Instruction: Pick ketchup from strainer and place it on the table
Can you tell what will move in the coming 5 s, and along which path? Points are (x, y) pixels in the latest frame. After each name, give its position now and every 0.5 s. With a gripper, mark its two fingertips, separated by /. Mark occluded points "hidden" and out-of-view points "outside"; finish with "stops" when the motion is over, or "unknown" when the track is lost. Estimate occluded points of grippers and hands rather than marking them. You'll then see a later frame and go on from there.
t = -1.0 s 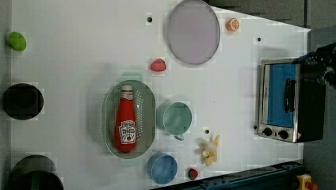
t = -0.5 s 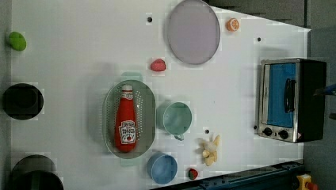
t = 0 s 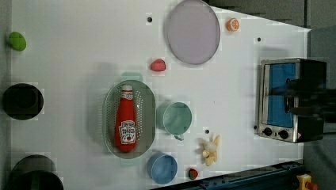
red plush ketchup bottle: (126, 120) (126, 120) (126, 120) (126, 120) (126, 119) (126, 118) (125, 118) (136, 115) (164, 105) (213, 70) (261, 63)
black robot gripper: (270, 92)/(290, 111) (205, 111)/(222, 126) (140, 130)/(155, 142) (124, 138)/(140, 143) (119, 134)/(138, 136) (115, 129)/(134, 130) (114, 129)/(131, 130) (123, 127)/(140, 129) (150, 114)/(168, 116) (201, 76)/(217, 84) (255, 63)/(270, 76)

